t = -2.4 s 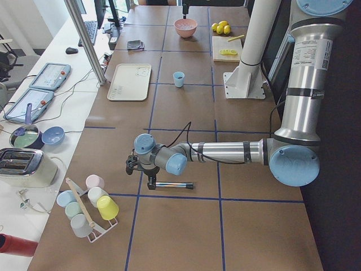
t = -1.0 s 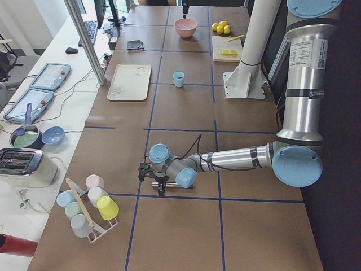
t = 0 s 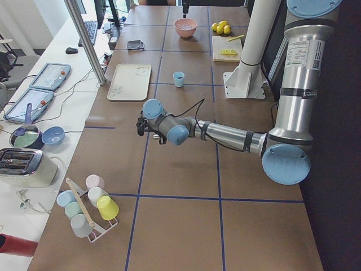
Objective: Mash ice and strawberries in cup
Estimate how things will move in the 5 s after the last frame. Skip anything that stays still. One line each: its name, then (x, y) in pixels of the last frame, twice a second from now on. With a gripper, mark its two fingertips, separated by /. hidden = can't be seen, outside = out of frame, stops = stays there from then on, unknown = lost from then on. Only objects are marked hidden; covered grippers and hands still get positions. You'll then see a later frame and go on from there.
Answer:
steel muddler with black tip: (171, 137) (173, 111) (175, 86) (176, 60) (175, 56) (174, 56) (176, 57) (177, 59) (177, 60) (177, 56) (178, 51)
robot's left gripper: (165, 139)/(165, 134) (170, 99)/(170, 95) (177, 72)/(178, 68) (171, 57)/(173, 54) (167, 51)/(169, 48) (168, 51)/(171, 48) (172, 51)/(174, 49) (172, 53)/(175, 51) (172, 56)/(174, 54) (172, 60)/(174, 58) (173, 49)/(175, 47)

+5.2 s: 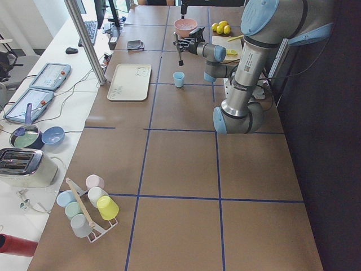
steel muddler with black tip: (178, 49) (178, 55) (178, 60) (168, 81) (165, 118) (168, 149) (172, 167) (174, 182) (174, 185) stops
robot's left gripper: (174, 43)/(176, 41) (175, 33)/(177, 32) (173, 52)/(175, 51) (158, 77)/(161, 75) (154, 118)/(156, 114) (160, 163)/(160, 159) (163, 181)/(163, 177) (165, 187)/(166, 182) (165, 189)/(166, 185) stops

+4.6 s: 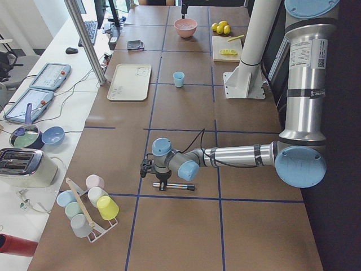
robot's left gripper: (164, 190)/(165, 185) (164, 191)/(165, 181) (162, 179)/(165, 163) (163, 180)/(165, 162) (167, 178)/(169, 159) (172, 183)/(174, 163) (171, 181)/(174, 161) (175, 188)/(177, 168) (180, 194)/(181, 173) (186, 200)/(186, 179) (187, 201)/(186, 180)
robot's right gripper: (184, 20)/(186, 15) (184, 20)/(186, 15) (186, 17)/(188, 13) (189, 11)/(189, 6) (190, 7)/(189, 3) (187, 6)/(186, 2) stops

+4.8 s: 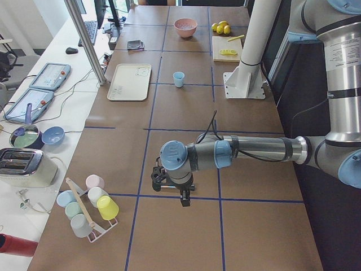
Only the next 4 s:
robot's left gripper: (187, 201)/(187, 180) (184, 201)/(183, 181) (180, 199)/(179, 178) (177, 197)/(177, 176) (176, 196)/(176, 175) (176, 195)/(176, 174) (177, 195)/(177, 175) (177, 196)/(177, 175) (177, 201)/(177, 180)

